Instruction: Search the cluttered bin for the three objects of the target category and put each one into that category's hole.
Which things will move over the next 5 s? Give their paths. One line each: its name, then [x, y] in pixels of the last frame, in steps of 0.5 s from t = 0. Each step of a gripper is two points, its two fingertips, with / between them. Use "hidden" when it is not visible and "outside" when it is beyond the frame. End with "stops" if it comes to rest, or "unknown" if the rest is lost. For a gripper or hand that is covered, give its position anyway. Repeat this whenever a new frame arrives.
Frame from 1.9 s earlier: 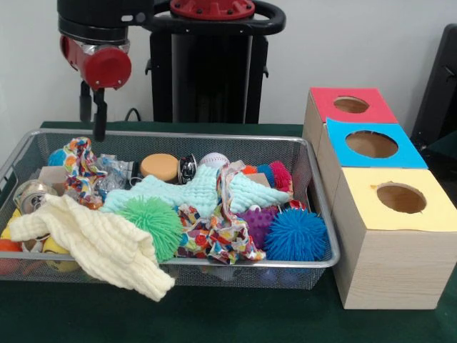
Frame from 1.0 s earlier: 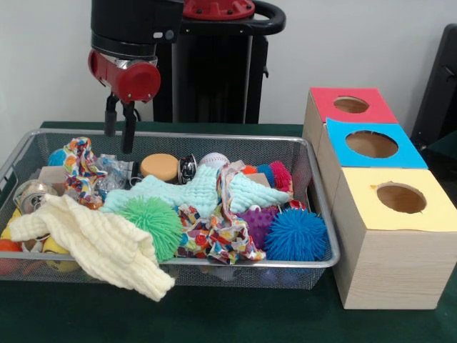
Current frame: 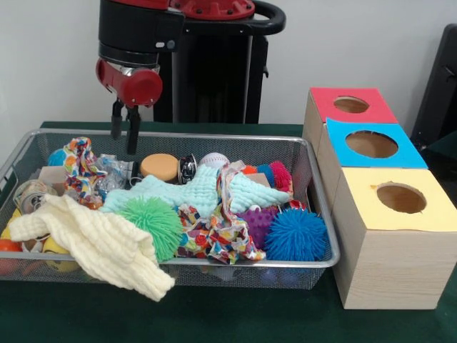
gripper: [126, 149]/[113, 137] [106, 147]/[95, 137] [103, 152]/[92, 141] [100, 155]/[89, 145] [104, 163]/[92, 153] [107, 169]/[95, 159] [111, 175]/[97, 166] [112, 178]/[99, 169] [114, 169]/[100, 160] [124, 162]/[111, 153] [121, 171]/[107, 162]

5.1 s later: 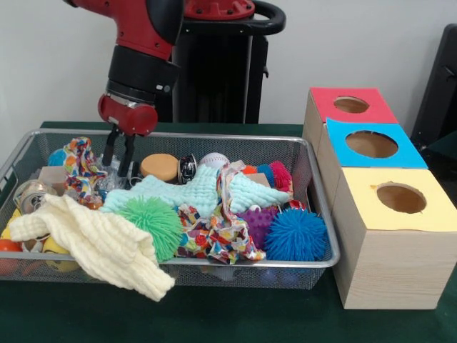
gripper: [118, 171]/[105, 163] [104, 171]/[92, 162] [94, 169]/[84, 159] [97, 170]/[87, 161] [108, 174]/[97, 164] [126, 177]/[113, 168] [128, 177]/[115, 168] [118, 180]/[106, 171] [112, 184]/[101, 176] [112, 184]/[112, 184] [120, 184]/[120, 184]

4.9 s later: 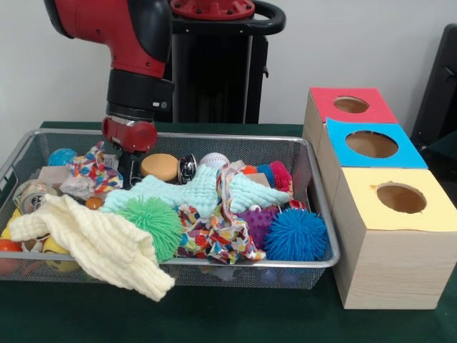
gripper: [120, 185]/[120, 185] [106, 162]/[106, 162] [82, 135]/[82, 135] [100, 147]/[85, 140] [109, 162]/[95, 154] [120, 178]/[105, 171] [120, 185]/[105, 177] [118, 187]/[104, 178] [115, 186]/[101, 178] [108, 181]/[108, 181] [98, 171]/[98, 171]

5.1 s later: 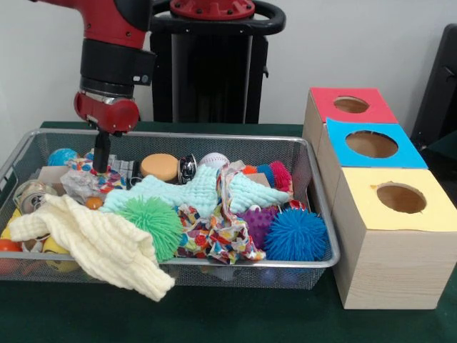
crumpled polka-dot tissue paper: [91, 178] [91, 177] [91, 177] [91, 177] [94, 177] [96, 176] [102, 177] [107, 177] [111, 176] [116, 169] [124, 159]
gripper: [96, 168]/[96, 168] [99, 155]/[83, 146] [88, 152]/[74, 142] [91, 161]/[80, 151] [106, 166]/[94, 156] [112, 172]/[100, 162] [118, 178]/[105, 169] [114, 173]/[114, 173] [119, 172]/[119, 172] [120, 162]/[120, 162] [124, 149]/[124, 149]

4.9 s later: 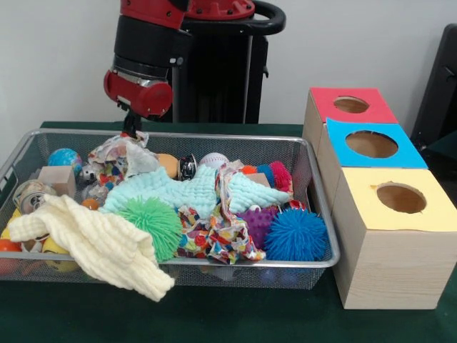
crumpled polka-dot tissue paper: [122, 160] [136, 146] [152, 136] [161, 135] [192, 127] [219, 134] [226, 154] [210, 180] [205, 189] [212, 199] [212, 200]
gripper: [124, 150]/[124, 150] [140, 132]/[140, 132] [153, 125]/[153, 125] [161, 123]/[161, 123] [191, 114]/[191, 114] [221, 119]/[221, 119] [224, 143]/[224, 143] [208, 169]/[208, 169] [199, 182]/[196, 180] [214, 190]/[196, 178] [213, 192]/[195, 179]

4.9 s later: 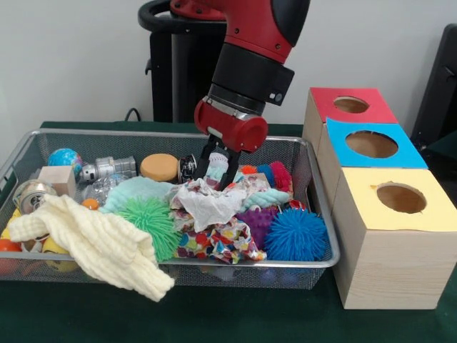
gripper: [213, 192]/[195, 179] [212, 179]/[194, 167] [213, 146]/[197, 134] [203, 131]/[187, 120] [162, 128]/[151, 117] [114, 128]/[108, 116] [115, 135]/[107, 124] [127, 142]/[117, 131] [126, 152]/[115, 142] [131, 161]/[121, 152] [134, 170]/[123, 160]

